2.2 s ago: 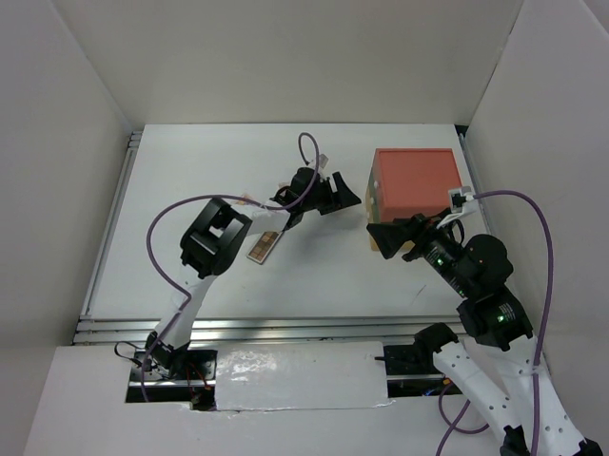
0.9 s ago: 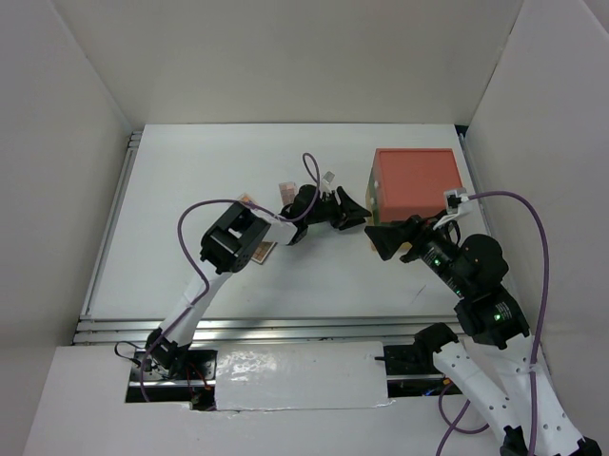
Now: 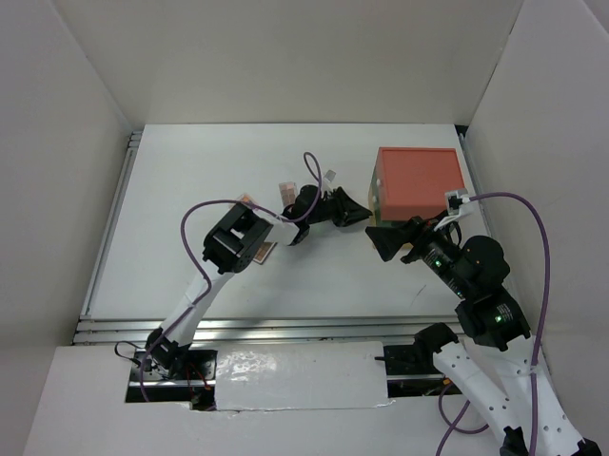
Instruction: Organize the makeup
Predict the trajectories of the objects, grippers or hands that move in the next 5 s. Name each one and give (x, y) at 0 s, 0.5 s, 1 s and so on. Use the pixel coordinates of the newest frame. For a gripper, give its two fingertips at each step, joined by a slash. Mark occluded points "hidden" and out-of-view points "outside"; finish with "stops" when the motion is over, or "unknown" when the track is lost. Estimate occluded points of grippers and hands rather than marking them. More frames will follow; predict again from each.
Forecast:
yellow drawer: (405, 218) (392, 218) (392, 218) (393, 218) (393, 218) (394, 218) (394, 218) (391, 218) (383, 218) (375, 218) (371, 218)
robot's left gripper: (367, 216)/(370, 212) (349, 215)/(352, 213) (335, 217)/(343, 209) (351, 217)/(358, 209) (352, 220)/(359, 212) (355, 216)/(360, 210) (357, 215)/(360, 211) (354, 215)/(356, 211) (342, 213)/(344, 209) (337, 215)/(339, 211) (331, 214)/(334, 209)

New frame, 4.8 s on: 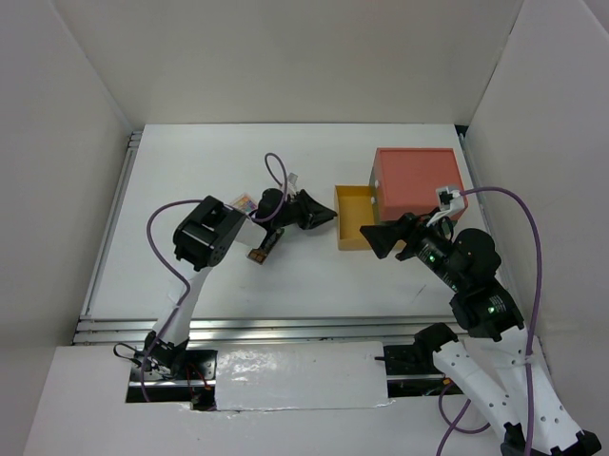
long brown eyeshadow palette: (265, 243) (265, 243) (265, 243) (265, 243) (268, 245) (272, 247) (276, 249) (277, 249) (280, 228) hidden hidden
robot's left gripper: (332, 215)/(335, 211) (325, 215)/(334, 202) (280, 196)/(305, 188) (183, 248)/(214, 232) (148, 246)/(184, 230) (149, 246)/(186, 233) (152, 246)/(189, 235) (154, 245)/(191, 234) (156, 245)/(193, 235) stops
robot's right gripper: (361, 224)/(385, 220) (359, 223)/(383, 219) (351, 221)/(375, 217) (291, 214)/(324, 218) (248, 232)/(277, 240) (255, 234)/(283, 244) (262, 236)/(287, 247) (273, 248)/(289, 252) (280, 235)/(284, 234) (348, 195)/(352, 194) (359, 208)/(362, 206)

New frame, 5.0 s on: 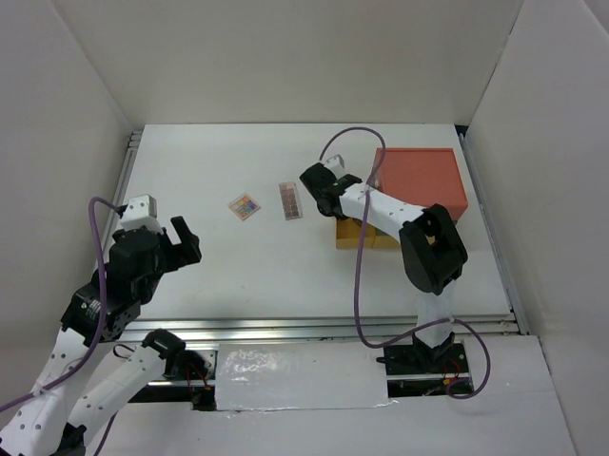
long pink eyeshadow palette: (290, 200) (290, 200) (290, 200) (290, 200) (290, 200) (290, 200) (293, 201) (296, 190) (338, 196) (347, 217) (347, 219)
robot's left gripper: (161, 244)/(198, 236) (162, 244)/(199, 236) (163, 244)/(199, 236) (162, 244)/(199, 236) (163, 244)/(200, 236) (163, 244)/(200, 236) (164, 244)/(200, 236) (164, 244)/(201, 236) (165, 244)/(202, 236) (167, 243)/(204, 236) (186, 242)/(220, 230)
robot's right gripper: (359, 209)/(362, 208) (353, 221)/(370, 214) (325, 210)/(347, 204) (264, 181)/(293, 176) (278, 196)/(306, 192) (283, 210)/(308, 205) (288, 214)/(305, 210) (289, 214)/(306, 211) (335, 209)/(354, 209) (342, 211)/(370, 212) (324, 208)/(357, 207)

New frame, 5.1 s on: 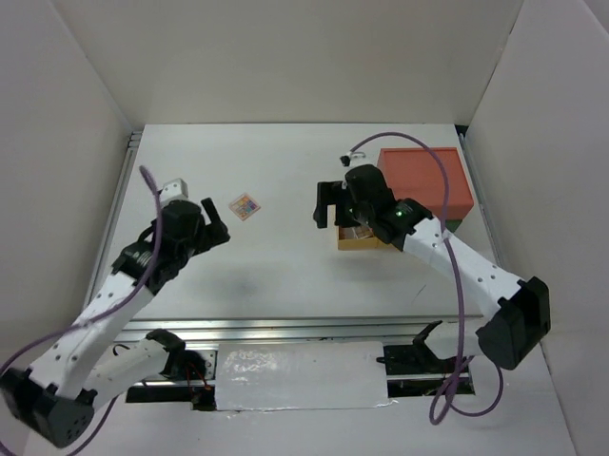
square multicolour eyeshadow palette: (245, 206) (245, 206) (245, 206) (245, 206) (245, 206) (246, 209) (267, 207) (308, 203) (350, 202) (349, 209) (349, 210)
robot's left gripper: (194, 239)/(226, 226) (220, 203)/(247, 190) (230, 208)/(254, 192) (231, 212)/(254, 196) (230, 212)/(254, 198) (233, 212)/(256, 204) (259, 222)/(284, 221) (308, 193)/(332, 195) (343, 198)/(364, 199) (342, 194)/(366, 195) (310, 197)/(311, 197)
robot's right gripper: (316, 214)/(347, 211) (304, 245)/(331, 232) (302, 252)/(328, 237) (301, 254)/(326, 238) (301, 256)/(326, 240) (307, 256)/(331, 239) (312, 253)/(337, 238) (340, 229)/(370, 226) (346, 223)/(377, 223) stops

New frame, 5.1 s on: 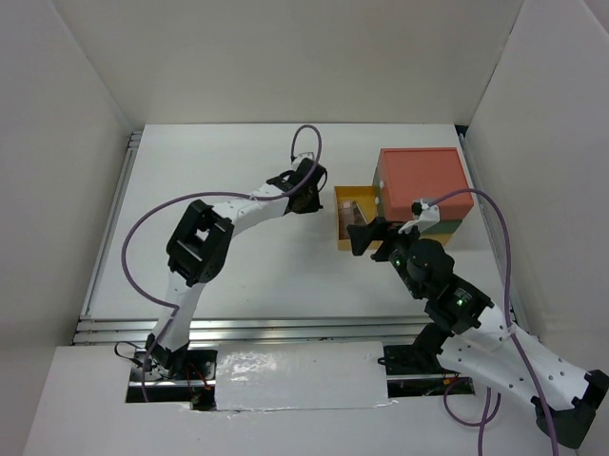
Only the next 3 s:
yellow drawer: (371, 218) (383, 218) (406, 218) (412, 219) stops
robot's left gripper: (313, 207)/(315, 207) (344, 207)/(347, 207) (362, 213)/(373, 213) (350, 212)/(371, 210) (254, 194)/(286, 185) (137, 235)/(174, 219) (98, 258)/(136, 243)
robot's right gripper: (350, 224)/(380, 225) (351, 223)/(381, 224) (350, 223)/(380, 224) (348, 223)/(379, 224) (354, 223)/(384, 224) (421, 218)/(451, 219) (442, 239)/(473, 239)

